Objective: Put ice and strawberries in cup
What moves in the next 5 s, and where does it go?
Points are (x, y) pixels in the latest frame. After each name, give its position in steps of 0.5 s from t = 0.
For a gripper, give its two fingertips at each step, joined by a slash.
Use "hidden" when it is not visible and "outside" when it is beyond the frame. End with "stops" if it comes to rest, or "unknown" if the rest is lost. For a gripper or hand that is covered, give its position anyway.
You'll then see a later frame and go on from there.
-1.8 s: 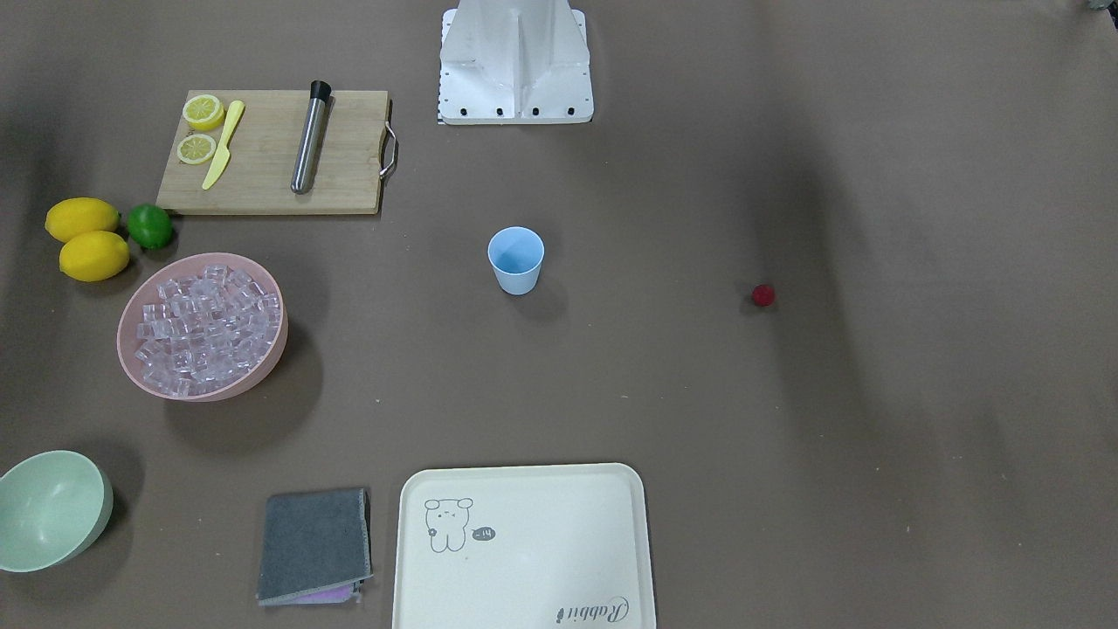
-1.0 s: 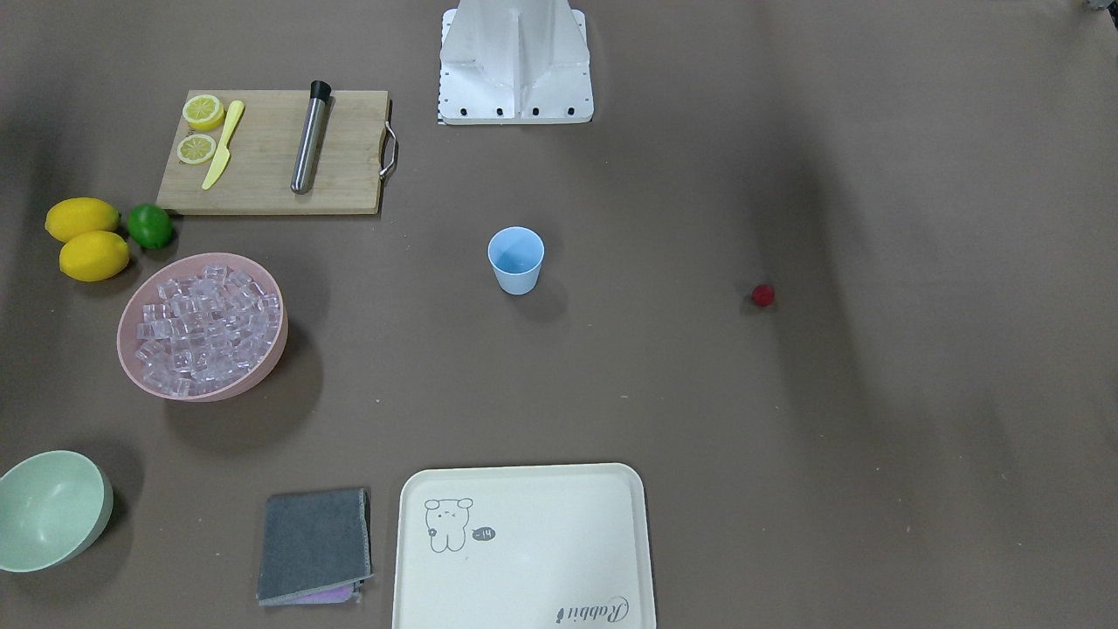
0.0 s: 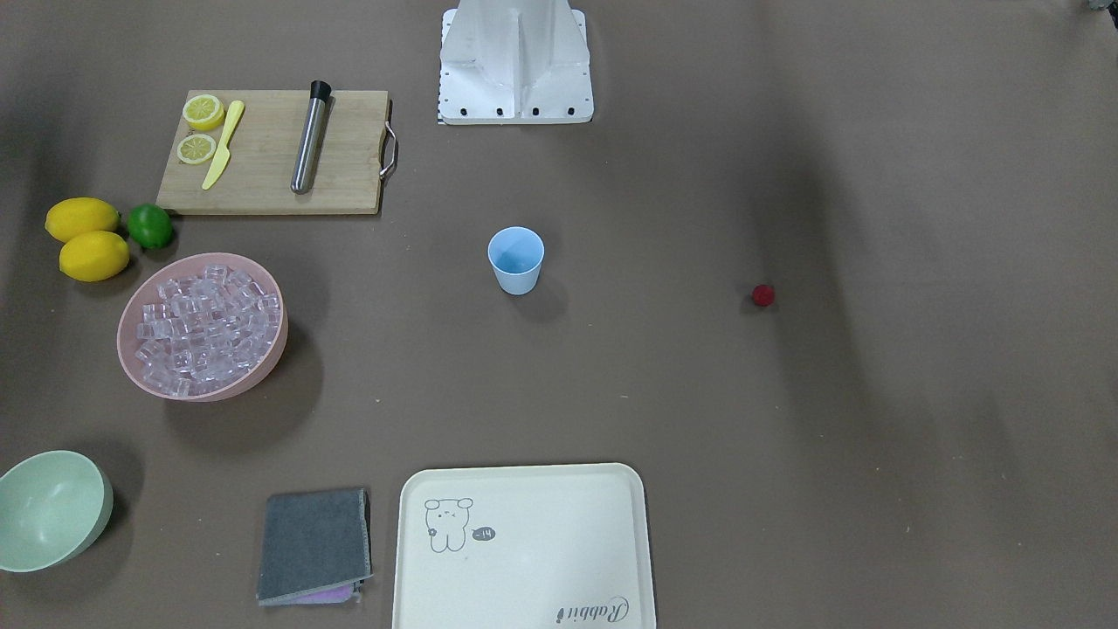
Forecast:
robot's right gripper: outside outside outside outside outside outside outside (48, 287)/outside (126, 297)/(42, 288) (184, 298)/(102, 292) (205, 312)/(124, 307)

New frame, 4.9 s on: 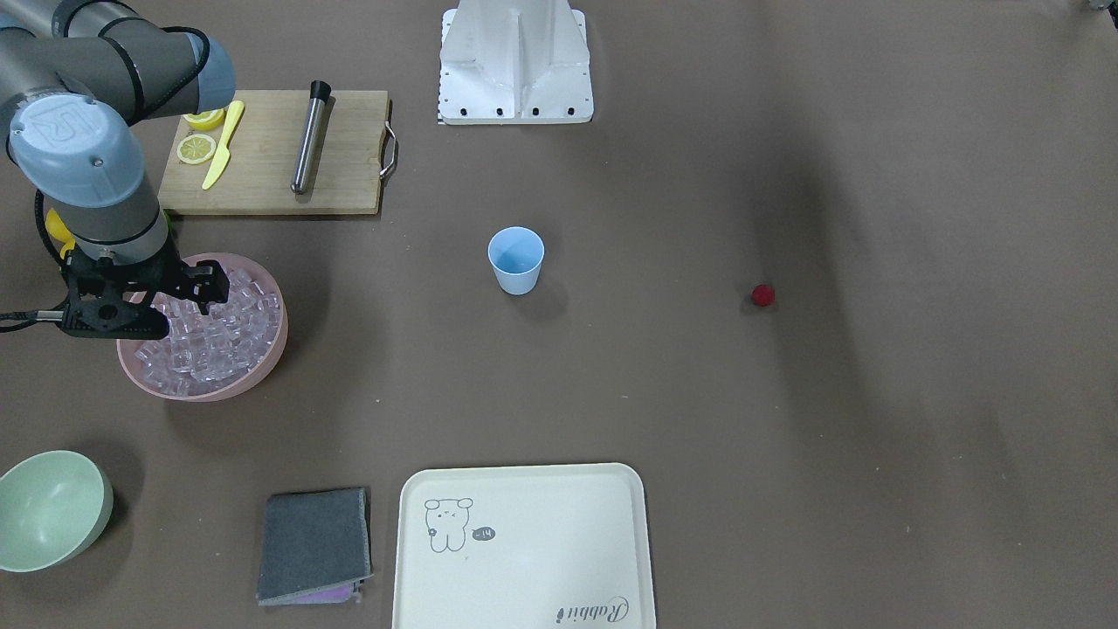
robot's right gripper: (203, 307)/(121, 303) (211, 331)/(132, 326) (203, 330)/(126, 324) (208, 326)/(132, 320) (211, 324)/(135, 318) (208, 324)/(133, 318) (203, 325)/(139, 321) (200, 326)/(137, 322) (192, 326)/(143, 323) (188, 327)/(142, 323) (183, 327)/(147, 325)

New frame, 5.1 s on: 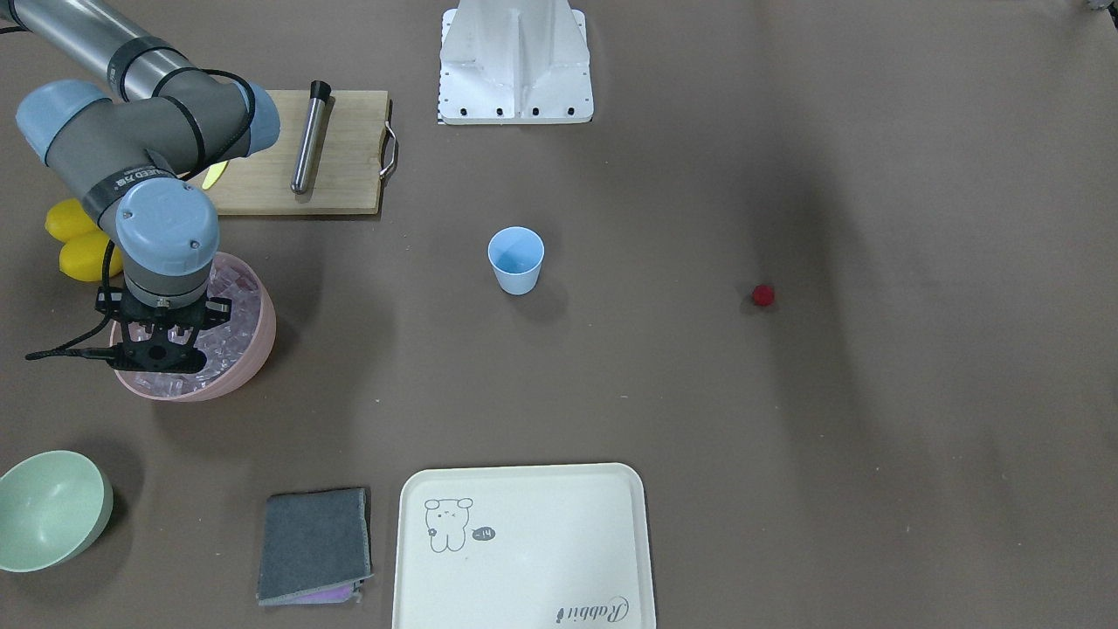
clear ice cube: (201, 334) (193, 330) (190, 316) (243, 296) (339, 276) (435, 255) (468, 247) (486, 242) (503, 239) (508, 249) (512, 260)
robot's right gripper: (181, 328)/(149, 325) (169, 328)/(145, 326) (168, 322)/(142, 320) (214, 306)/(189, 305) (336, 303)/(314, 303) (448, 259)/(428, 260) (497, 233)/(477, 236) (504, 236)/(485, 238) (514, 239)/(495, 241) (525, 241)/(505, 243) (544, 231)/(488, 237)

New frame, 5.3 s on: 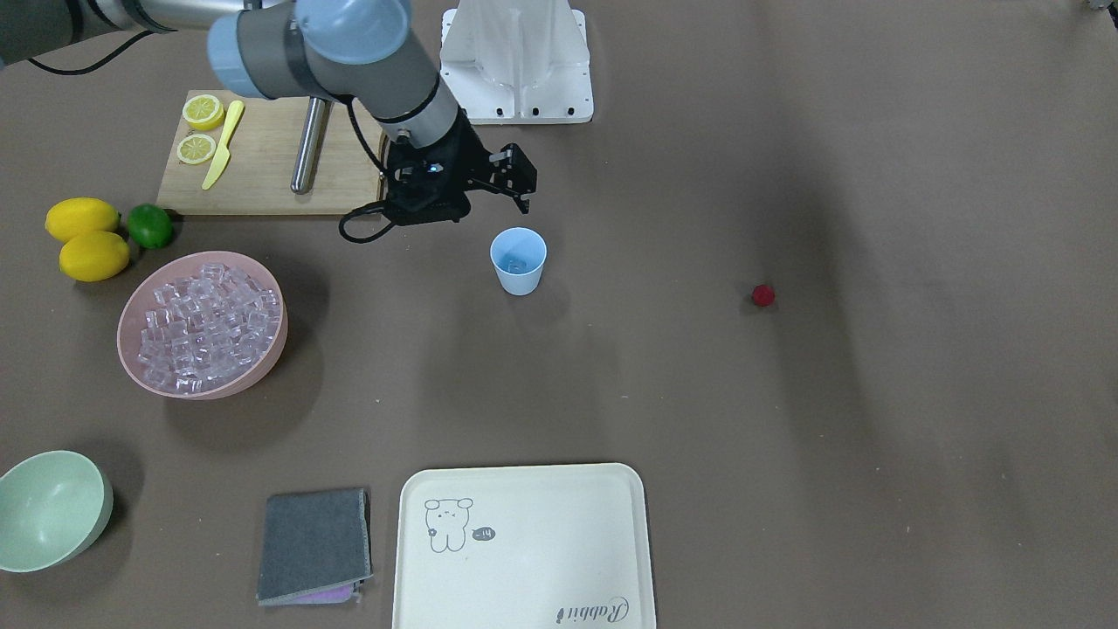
robot's right gripper: (521, 213)/(458, 220) (416, 222)/(352, 232) (329, 243)/(265, 261) (266, 263)/(200, 291) (240, 279)/(175, 312) (242, 281)/(182, 315) (243, 284)/(187, 316) (247, 285)/(192, 315) (253, 285)/(200, 314) (256, 285)/(205, 314) (247, 294)/(221, 309)

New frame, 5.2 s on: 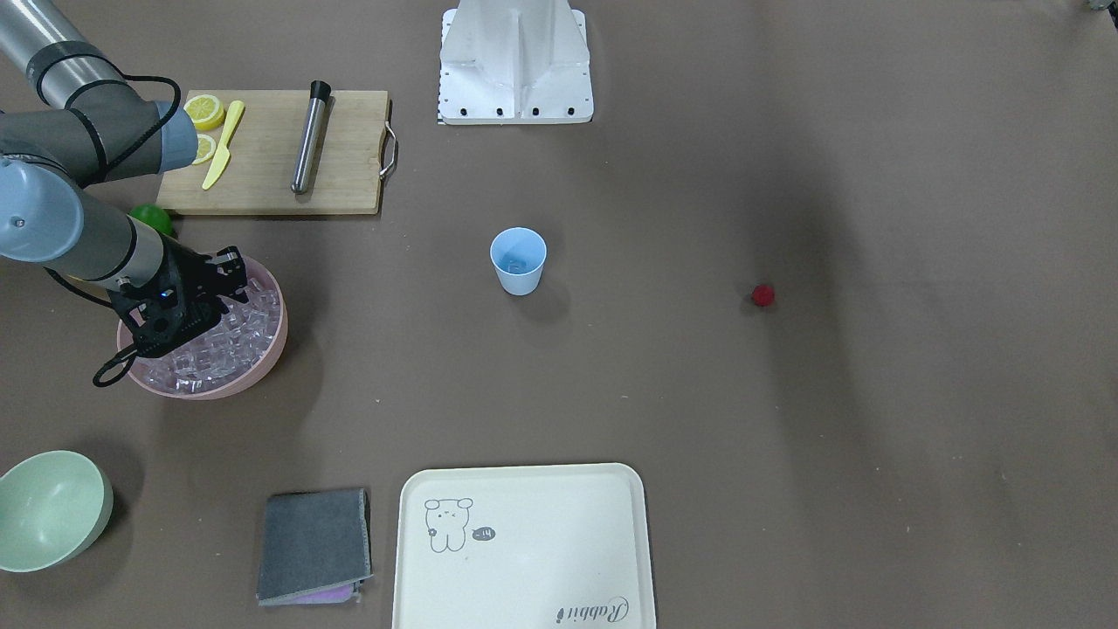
clear ice cube: (236, 304) (263, 303) (290, 303) (342, 291) (446, 257) (470, 259) (494, 261) (514, 262) stops
robot's right gripper: (244, 298)/(228, 306) (247, 301)/(231, 310) (253, 311)/(237, 321) (350, 284)/(332, 292) (469, 251)/(452, 256) (519, 240)/(502, 244) (523, 245)/(501, 250) (539, 234)/(478, 247) (477, 258)/(411, 273) (352, 291)/(284, 313) (210, 342)/(133, 365)

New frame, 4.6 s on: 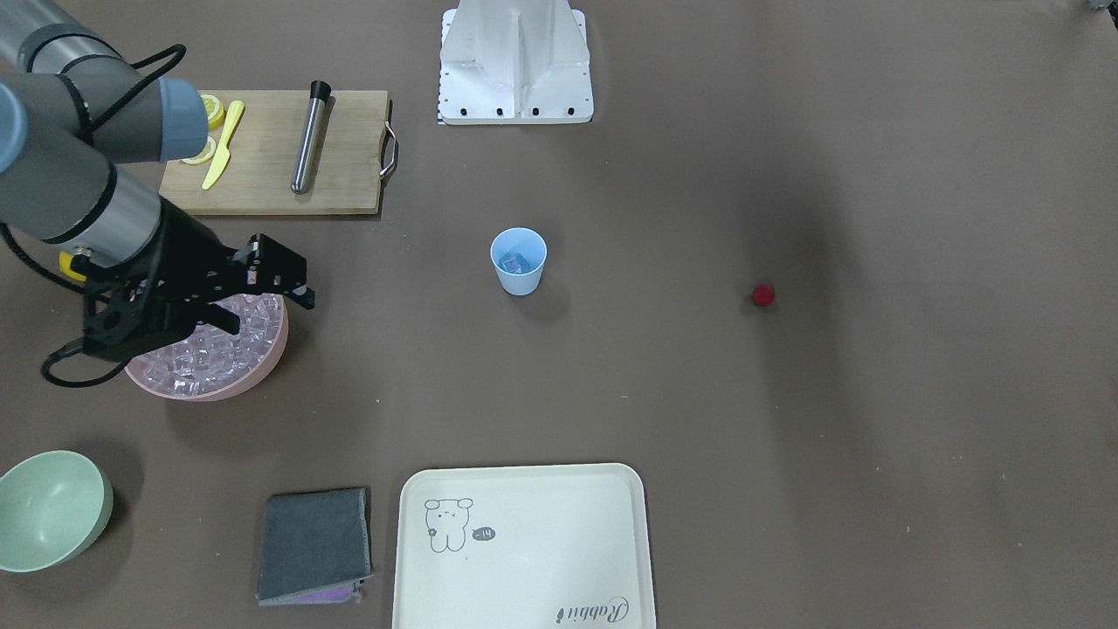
robot's right gripper: (311, 304)/(243, 327) (185, 349)/(104, 371) (184, 339)/(102, 355) (221, 318)/(149, 333) (236, 310)/(177, 324) (231, 308)/(184, 319) (229, 292)/(193, 300) (223, 286)/(186, 294) (222, 287)/(186, 295) (216, 288)/(181, 295) (210, 291)/(183, 296)

